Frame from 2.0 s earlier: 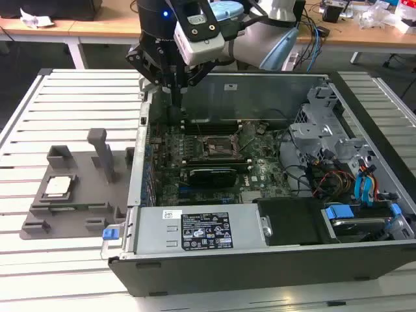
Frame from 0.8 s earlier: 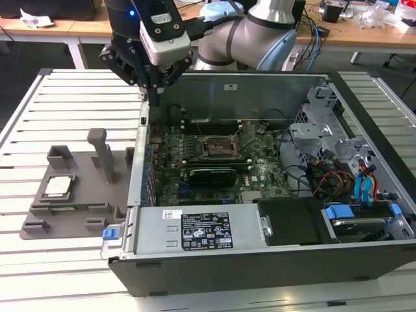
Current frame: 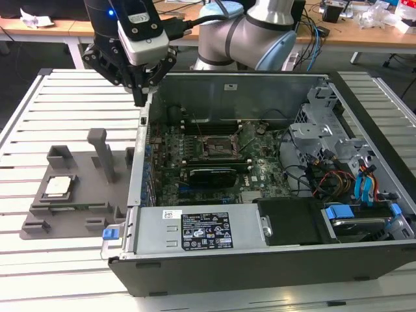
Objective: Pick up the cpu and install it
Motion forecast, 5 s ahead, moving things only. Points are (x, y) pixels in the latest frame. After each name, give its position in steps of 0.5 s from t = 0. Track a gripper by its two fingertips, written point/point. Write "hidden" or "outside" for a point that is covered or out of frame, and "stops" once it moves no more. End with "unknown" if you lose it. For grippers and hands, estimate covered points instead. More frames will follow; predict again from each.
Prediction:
gripper: (143, 105)/(143, 105) (136, 105)/(136, 105) (129, 105)/(128, 105) (119, 105)/(118, 105) (111, 105)/(110, 105) (106, 105)/(105, 105) (100, 105)/(100, 105) (90, 106)/(90, 106) (76, 106)/(76, 106) (69, 106)/(69, 106) (59, 106)/(59, 106)

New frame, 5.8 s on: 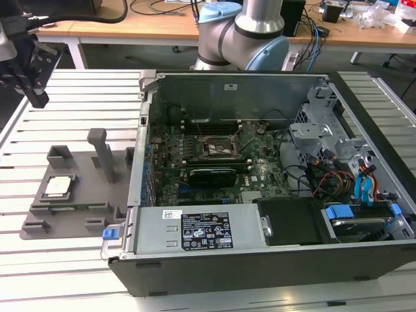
gripper: (45, 106)/(45, 106) (38, 106)/(38, 106) (29, 107)/(29, 107) (21, 107)/(21, 107) (21, 107)/(21, 107) (21, 107)/(21, 107) (23, 107)/(18, 107) (34, 106)/(5, 105) (36, 106)/(3, 105) (37, 108)/(5, 108) (39, 112)/(7, 111)

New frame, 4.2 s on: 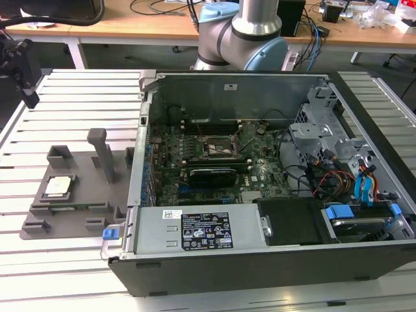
gripper: (36, 107)/(4, 106) (38, 110)/(6, 109) (39, 114)/(7, 113) (39, 115)/(7, 116) (40, 118)/(8, 118) (42, 120)/(10, 121) (44, 123)/(12, 124) (45, 125)/(13, 126) (46, 128)/(15, 128) (47, 130)/(17, 131) (49, 132)/(18, 133)

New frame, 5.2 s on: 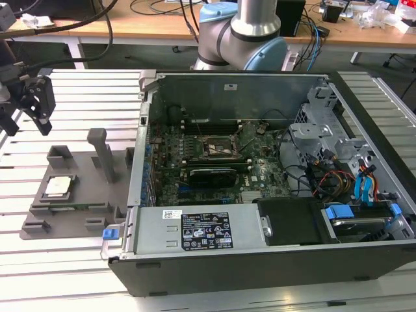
gripper: (49, 134)/(19, 134) (51, 136)/(21, 137) (52, 139)/(23, 139) (53, 141)/(24, 141) (55, 143)/(26, 144) (56, 146)/(28, 146) (58, 149)/(30, 150) (59, 152)/(32, 152) (60, 153)/(33, 154) (61, 155)/(34, 155) (62, 157)/(35, 157)

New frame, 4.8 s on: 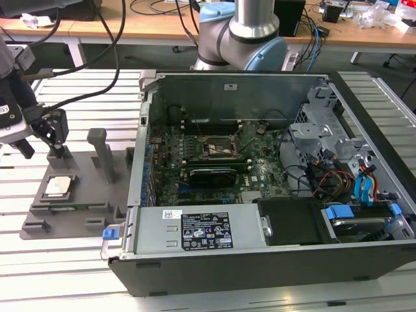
gripper: (62, 156)/(35, 156) (63, 158)/(36, 158) (64, 160)/(37, 160) (66, 163)/(39, 163) (67, 165)/(41, 165) (67, 168)/(41, 169) (69, 171)/(43, 173) (70, 178)/(45, 180) (72, 181)/(47, 183) (73, 183)/(48, 185) (73, 184)/(48, 187)

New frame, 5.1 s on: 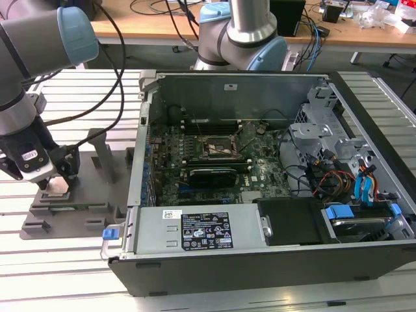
square silver CPU: (58, 186) (58, 186) (58, 186) (58, 186) (58, 186) (57, 184) (56, 181) (55, 178) (54, 176) stops
gripper: (73, 185)/(48, 187) (74, 187)/(49, 190) (74, 187)/(49, 190) (73, 188)/(51, 190) (73, 188)/(51, 190) (72, 185)/(49, 187) (71, 182)/(48, 184) (71, 180)/(48, 182) (70, 178)/(48, 181) stops

